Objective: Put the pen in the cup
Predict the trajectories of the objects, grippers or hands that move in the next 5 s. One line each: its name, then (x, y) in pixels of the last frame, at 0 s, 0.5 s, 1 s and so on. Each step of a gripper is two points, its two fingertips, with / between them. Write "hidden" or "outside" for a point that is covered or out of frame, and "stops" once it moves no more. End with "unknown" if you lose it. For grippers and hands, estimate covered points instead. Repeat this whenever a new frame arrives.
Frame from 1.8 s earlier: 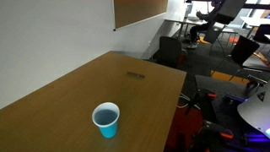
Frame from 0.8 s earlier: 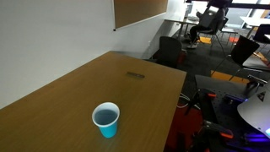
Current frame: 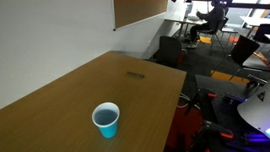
gripper: (172, 1)/outside (159, 12)/(151, 13) (158, 21)/(150, 23) (158, 23)/(150, 25) (152, 38)/(145, 43) (147, 47)/(142, 53) (147, 53)/(143, 60) (146, 62)/(141, 68) (144, 66)/(140, 73) (141, 68)/(137, 75) (138, 69)/(135, 75)

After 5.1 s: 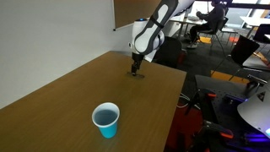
dark pen: (135, 75) (135, 75) (136, 74) (136, 74) (135, 70) (133, 66) (132, 64) (129, 70) (130, 70) (127, 72) (124, 75)
gripper: (138, 69)/(135, 75) (136, 71)/(133, 76) (134, 73)/(133, 74) (134, 73)/(133, 74) (131, 67)/(130, 68) (128, 62)/(128, 63) (129, 63)/(129, 64) (125, 70)/(126, 71) (128, 71)/(129, 72) (125, 71)/(126, 72) (118, 76)/(119, 76)

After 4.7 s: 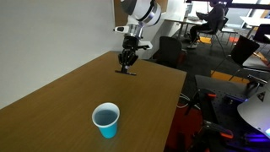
dark pen: (126, 73) (122, 77) (118, 80) (114, 83) (108, 85) (107, 85) (111, 88) (113, 94) (112, 99) (106, 104) (97, 108)
gripper: (123, 73)/(124, 74) (114, 79)/(116, 79) (110, 84)/(112, 83) (112, 85)/(114, 85) (106, 86)/(108, 86) (103, 86)/(106, 86) (108, 91)/(111, 91) (109, 100)/(113, 100) (109, 108)/(112, 108) (102, 109)/(105, 109) (93, 111)/(99, 112)

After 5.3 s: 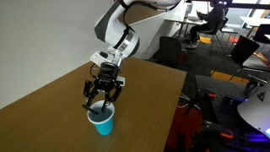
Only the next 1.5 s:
dark pen: (93, 111) (95, 114) (97, 117) (97, 117)
gripper: (88, 110)/(102, 113) (84, 107)/(108, 111) (85, 108)/(111, 112) (90, 94)/(119, 100)

